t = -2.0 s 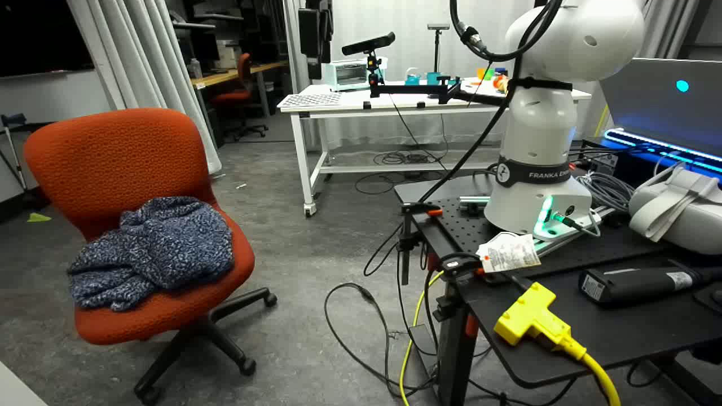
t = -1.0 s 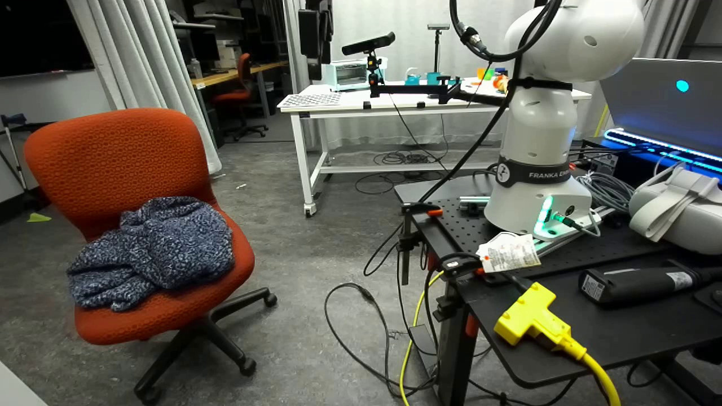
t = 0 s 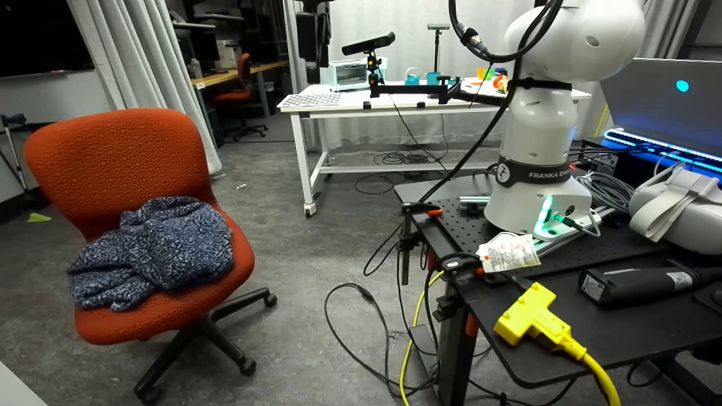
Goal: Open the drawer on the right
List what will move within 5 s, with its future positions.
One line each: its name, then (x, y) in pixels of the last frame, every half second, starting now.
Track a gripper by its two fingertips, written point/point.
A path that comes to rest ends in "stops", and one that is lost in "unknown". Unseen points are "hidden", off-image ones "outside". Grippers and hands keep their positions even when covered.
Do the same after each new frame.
black two-finger gripper: (314, 81)/(324, 65) (267, 91)/(282, 77) (221, 100)/(240, 88) (174, 112)/(197, 99) (193, 147)/(211, 127) (164, 254)/(190, 214) (132, 324)/(167, 270) (128, 357)/(167, 298) (135, 378)/(174, 330) (135, 391)/(173, 366) (134, 404)/(172, 401)

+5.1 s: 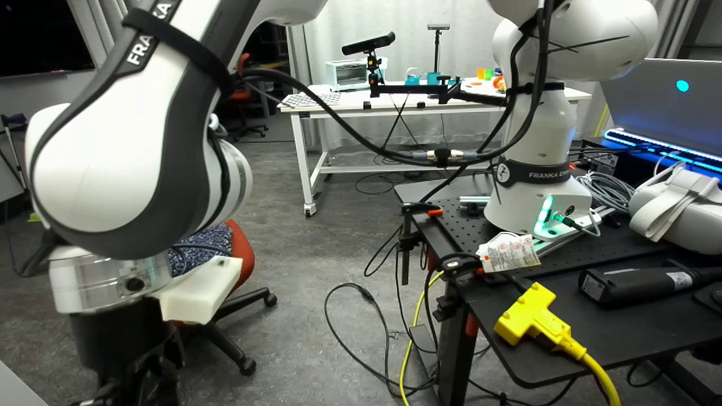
black two-finger gripper: (134, 405)/(171, 405) (133, 405)/(169, 405) (132, 405)/(168, 405) (139, 405)/(178, 389) (152, 405)/(191, 358) (51, 314)/(118, 280) (4, 289)/(60, 271) (15, 326)/(41, 314) (65, 392)/(83, 381) (113, 405)/(127, 404) (145, 386)/(155, 382)

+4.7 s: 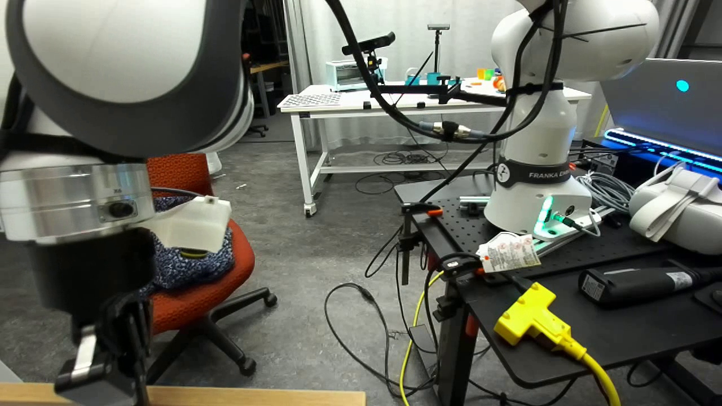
white drawer with wooden front: (180, 399) (186, 384) (196, 362) (211, 340) (223, 320) stops
black two-finger gripper: (124, 405)/(138, 405) (164, 368)/(171, 361) (206, 319)/(208, 309) (251, 263)/(250, 254) (287, 207)/(286, 199) (266, 155)/(268, 145) (237, 121)/(247, 111) (198, 137)/(211, 127) (163, 157)/(182, 142) (146, 161)/(174, 139) (148, 162)/(175, 141)

